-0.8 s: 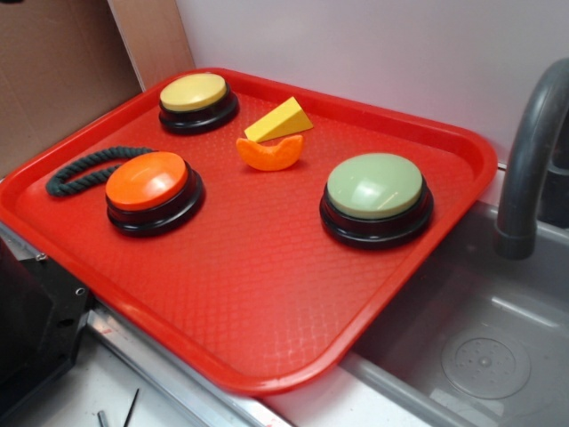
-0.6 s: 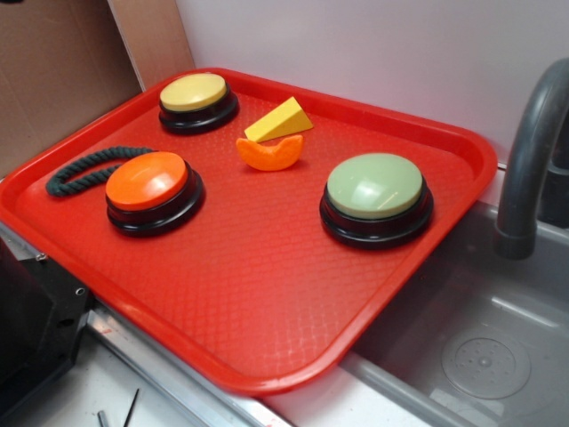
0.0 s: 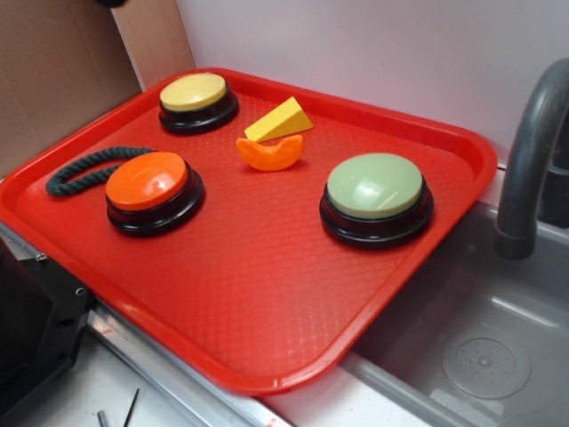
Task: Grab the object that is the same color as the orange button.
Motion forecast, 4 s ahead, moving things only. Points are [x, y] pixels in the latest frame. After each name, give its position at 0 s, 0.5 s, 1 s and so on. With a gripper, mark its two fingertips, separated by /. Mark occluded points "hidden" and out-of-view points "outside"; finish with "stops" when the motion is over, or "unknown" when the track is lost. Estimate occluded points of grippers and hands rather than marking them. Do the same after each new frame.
orange toy fruit slice: [269, 154] [269, 154] [269, 154] [269, 154] [269, 155] [266, 157] [244, 140] [182, 66] [137, 12]
robot's right gripper: outside [257, 63]/[264, 109] [261, 121]/[267, 164] [300, 139]/[302, 183] [305, 153]/[306, 195] [302, 161]/[304, 185] [292, 157]/[294, 177] [257, 87]/[269, 108] outside

